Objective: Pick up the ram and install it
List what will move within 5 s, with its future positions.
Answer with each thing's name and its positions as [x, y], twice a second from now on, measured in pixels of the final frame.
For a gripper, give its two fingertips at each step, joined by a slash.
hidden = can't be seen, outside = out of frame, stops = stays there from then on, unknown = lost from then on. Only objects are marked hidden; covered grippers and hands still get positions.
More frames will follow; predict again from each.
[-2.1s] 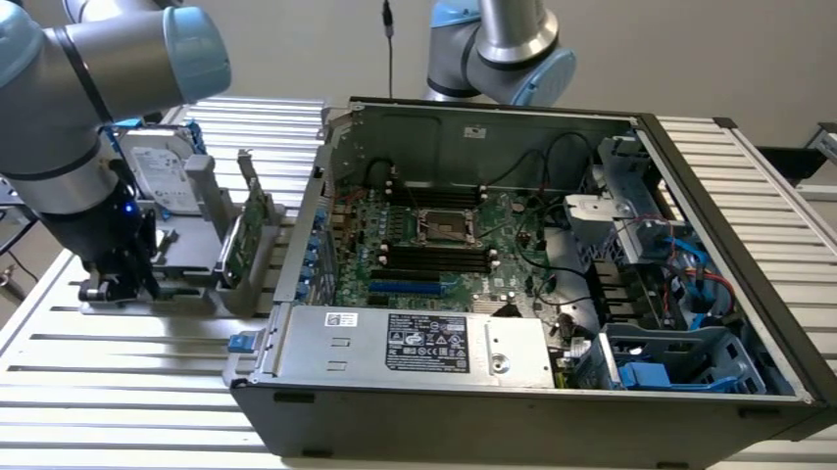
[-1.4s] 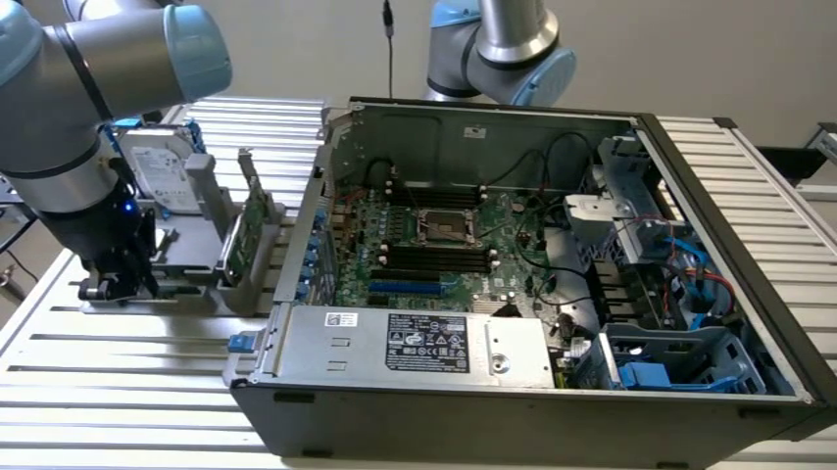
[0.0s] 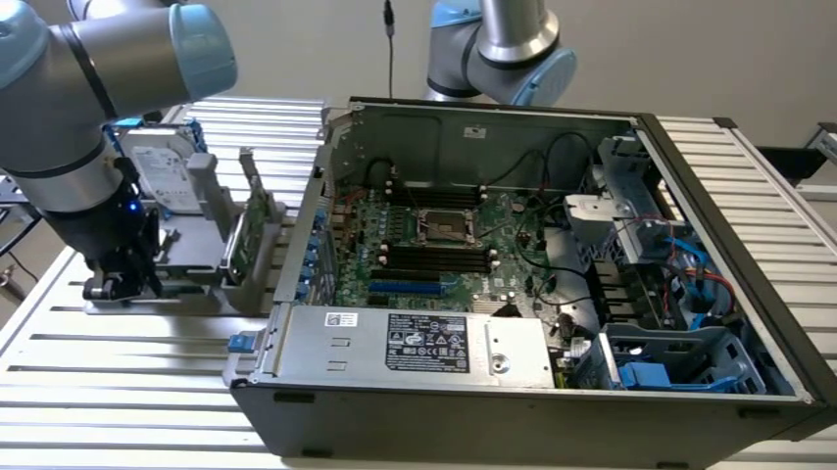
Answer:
green RAM stick: [148, 292] [149, 291] [150, 290] [150, 287] [152, 283] [153, 279] [151, 272] [149, 263] [148, 252] [153, 239] [162, 226]
gripper: [152, 292]/[151, 295] [153, 291]/[151, 294] [153, 290]/[152, 293] [154, 288]/[153, 290] [154, 284]/[152, 287] [153, 279]/[152, 282] [151, 271]/[149, 274] [149, 261]/[147, 264] [149, 250]/[148, 253] [155, 238]/[154, 241] [165, 224]/[164, 227]

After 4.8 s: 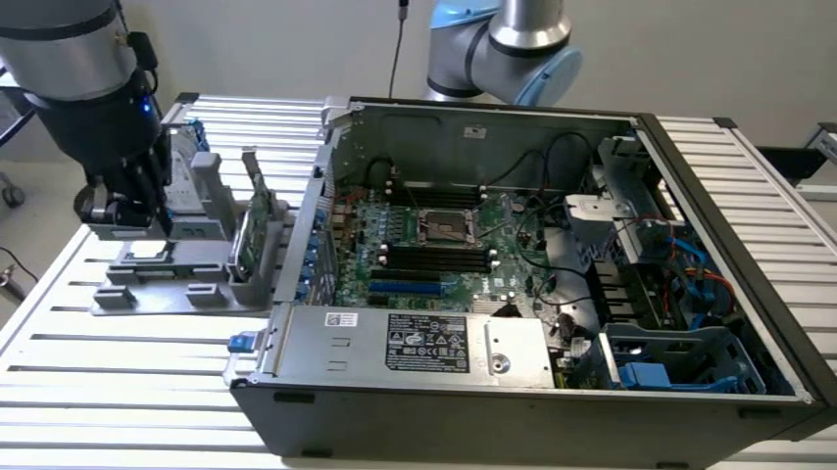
green RAM stick: [157, 231] [168, 217] [181, 204] [197, 191] [214, 179] [235, 172] [259, 171] [284, 172] [310, 173] [334, 176] [358, 180]
gripper: [161, 230]/[160, 233] [173, 216]/[172, 219] [187, 202]/[186, 205] [203, 189]/[202, 192] [221, 176]/[220, 179] [242, 170]/[241, 173] [266, 170]/[265, 172] [291, 170]/[290, 173] [315, 171]/[315, 174] [340, 175]/[339, 178] [364, 179]/[364, 181]

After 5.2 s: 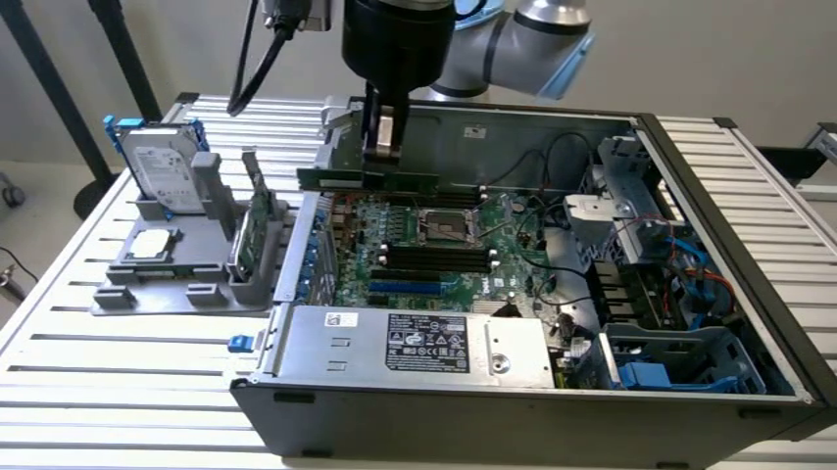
green RAM stick: [368, 181] [383, 179] [399, 177] [414, 175] [420, 170] [424, 165] [428, 165] [433, 168] [437, 172] [440, 177] [443, 182]
gripper: [373, 180]/[373, 183] [397, 184]/[397, 187] [414, 184]/[414, 187] [420, 176]/[420, 179] [425, 167]/[425, 170] [429, 163]/[429, 165] [433, 162]/[433, 164] [437, 166]/[438, 168] [441, 171]/[441, 173] [444, 176]/[444, 178] [446, 180]/[447, 182]

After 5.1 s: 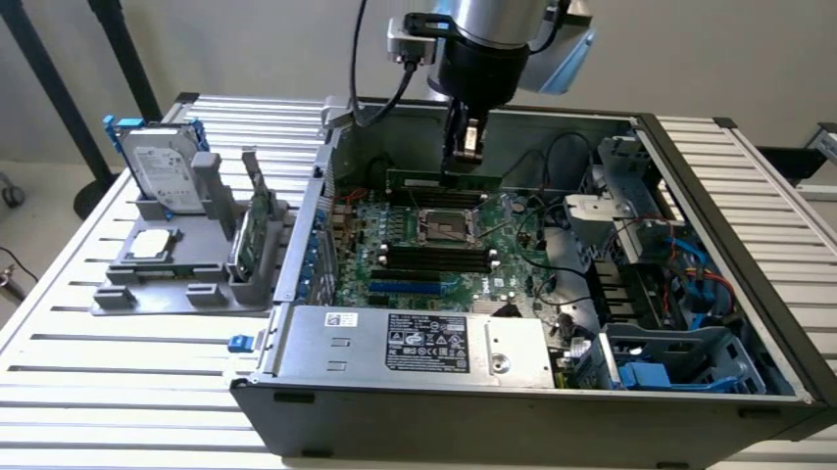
green RAM stick: [443, 183] [445, 191] [446, 197] [447, 202] [447, 203] [447, 204] [447, 204] [447, 206] [446, 211] [444, 216] [443, 221]
gripper: [447, 181]/[447, 183] [450, 188]/[450, 190] [450, 196]/[450, 198] [451, 200]/[451, 202] [451, 200]/[451, 203] [451, 200]/[451, 203] [451, 200]/[451, 203] [450, 204]/[450, 206] [449, 211]/[449, 213] [446, 216]/[446, 218] [446, 221]/[446, 223]

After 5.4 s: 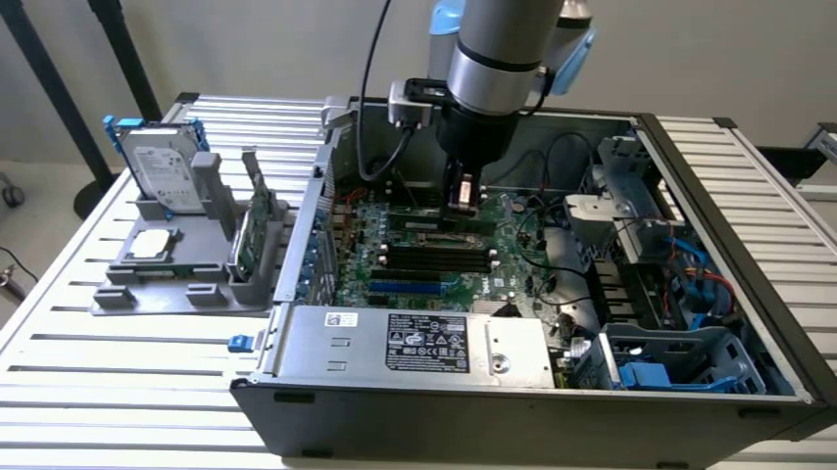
green RAM stick: [442, 225] [442, 228] [442, 231] [442, 234] [442, 237] [443, 242] [443, 244] stops
gripper: [445, 224]/[445, 226] [445, 227]/[445, 229] [445, 228]/[445, 230] [445, 231]/[445, 233] [445, 234]/[445, 236] [446, 238]/[446, 240] [447, 241]/[447, 243] [447, 242]/[447, 244] stops

